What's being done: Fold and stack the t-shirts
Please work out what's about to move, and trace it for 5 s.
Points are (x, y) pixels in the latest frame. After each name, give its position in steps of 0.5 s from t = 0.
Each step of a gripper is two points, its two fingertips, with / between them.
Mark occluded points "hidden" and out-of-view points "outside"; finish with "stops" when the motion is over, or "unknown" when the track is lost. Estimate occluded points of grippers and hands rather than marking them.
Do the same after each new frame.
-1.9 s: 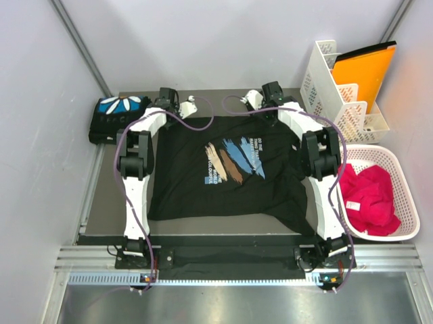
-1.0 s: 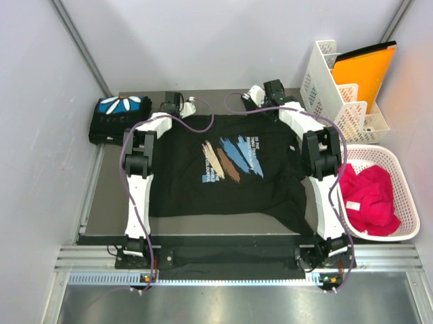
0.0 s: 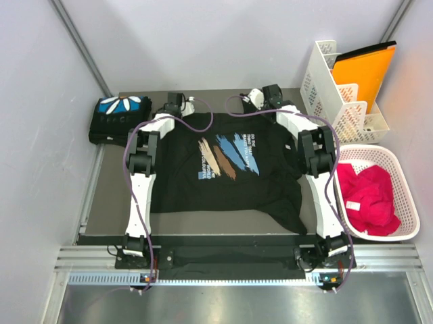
robot's left gripper: (158, 115)/(158, 115) (157, 117)/(157, 117) (158, 118)/(158, 118) (156, 107)/(160, 115) (164, 116)/(164, 116) (165, 124)/(165, 124) (166, 126)/(166, 126) (165, 117)/(165, 117) (166, 123)/(170, 135) (165, 166)/(163, 180) (161, 178)/(158, 192)
robot's right gripper: (275, 116)/(275, 116) (276, 112)/(276, 112) (279, 109)/(279, 109) (285, 103)/(290, 96) (288, 110)/(288, 110) (292, 129)/(292, 129) (293, 133)/(293, 133) (298, 120)/(302, 115) (297, 155)/(304, 139) (295, 201)/(296, 189) (291, 201)/(293, 189)

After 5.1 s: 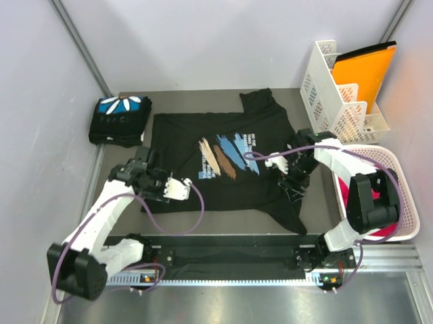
robot's left gripper: (161, 179)/(158, 193) (155, 193)/(152, 207) (157, 191)/(154, 205) (157, 192)/(154, 206) (157, 192)/(154, 207) (156, 192)/(154, 207) (156, 192)/(154, 207) (157, 191)/(155, 205) (159, 188)/(157, 202) (160, 187)/(160, 197) (168, 184)/(168, 184)
robot's right gripper: (291, 201)/(293, 189) (290, 204)/(292, 192) (287, 202)/(288, 194) (286, 199)/(286, 198) (284, 199)/(285, 192) (284, 199)/(285, 194) (286, 200)/(286, 200) (279, 195)/(279, 195) (263, 205)/(263, 205) (270, 183)/(270, 180) (282, 180)/(282, 180)

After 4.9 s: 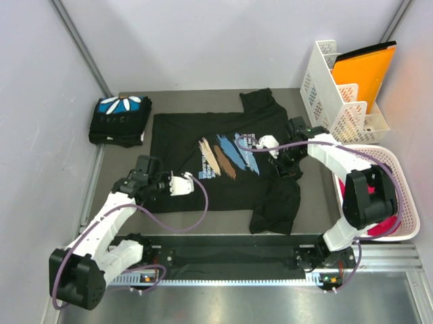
robot's left gripper: (167, 186)/(167, 186) (170, 165)/(170, 165) (169, 144)/(169, 144) (164, 131)/(164, 131) (165, 135)/(165, 135) (157, 133)/(157, 133) stops
robot's right gripper: (280, 176)/(280, 176) (288, 191)/(288, 191) (290, 191)/(290, 191) (289, 193)/(289, 193) (289, 193)/(289, 193) (291, 195)/(291, 195) (292, 196)/(292, 196) (293, 197)/(293, 197) (295, 201)/(295, 201) (296, 202)/(296, 202) (297, 196)/(300, 189)

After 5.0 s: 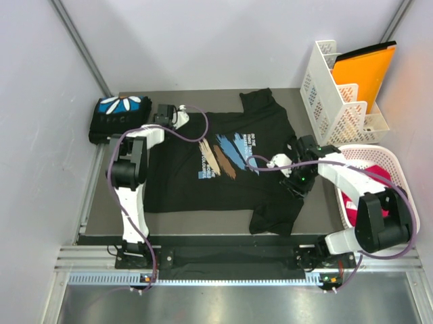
robot's left gripper: (155, 132)/(155, 132) (159, 129)/(159, 130) (167, 144)/(167, 144) stops
robot's right gripper: (297, 197)/(300, 190) (299, 209)/(300, 200) (296, 223)/(294, 217) (294, 227)/(292, 221) (291, 225)/(291, 224) (285, 221)/(285, 221) (275, 221)/(274, 220) (277, 211)/(276, 204) (293, 218)/(292, 212) (295, 230)/(292, 222) (291, 234)/(289, 227)

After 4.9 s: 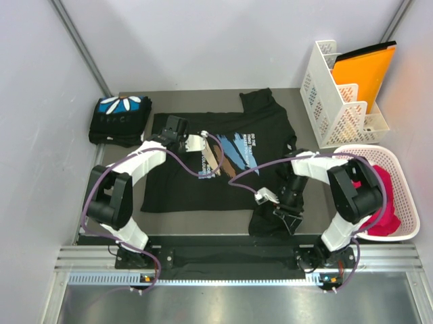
robot's left gripper: (167, 143)/(167, 143) (167, 143)/(167, 143) (167, 143)/(167, 143) (167, 143)/(167, 143) (166, 144)/(166, 144) (167, 145)/(167, 145) (164, 164)/(164, 164) (166, 174)/(166, 174) stops
robot's right gripper: (292, 233)/(290, 227) (290, 230)/(288, 223) (289, 228)/(287, 222) (289, 232)/(287, 227) (283, 224)/(283, 224) (281, 225)/(281, 225) (285, 214)/(285, 214) (281, 218)/(281, 215) (286, 225)/(284, 218) (287, 229)/(285, 221) (284, 224)/(284, 224)

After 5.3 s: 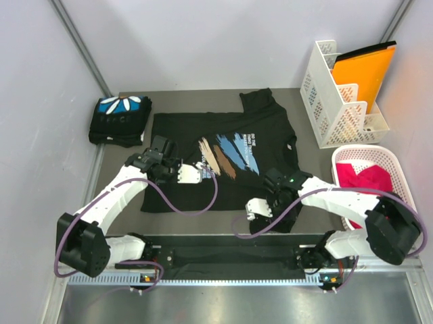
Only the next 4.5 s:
black t-shirt with brushstroke print: (227, 162) (227, 161) (227, 161) (227, 161) (227, 160) (228, 157) (228, 152) (227, 146) (227, 145) (228, 151)
robot's left gripper: (169, 175)/(169, 175) (161, 189)/(161, 190) (151, 213)/(149, 224) (154, 202)/(153, 210) (156, 205)/(156, 205) (159, 176)/(159, 176) (154, 172)/(154, 172) (152, 169)/(152, 169) (148, 171)/(148, 171) (155, 175)/(155, 175)
robot's right gripper: (284, 220)/(284, 220) (285, 206)/(284, 206) (285, 204)/(285, 204) (285, 204)/(285, 204) (287, 202)/(287, 202) (290, 194)/(290, 194) (311, 178)/(311, 178) (322, 169)/(322, 169) (320, 167)/(320, 167) (298, 156)/(298, 156)

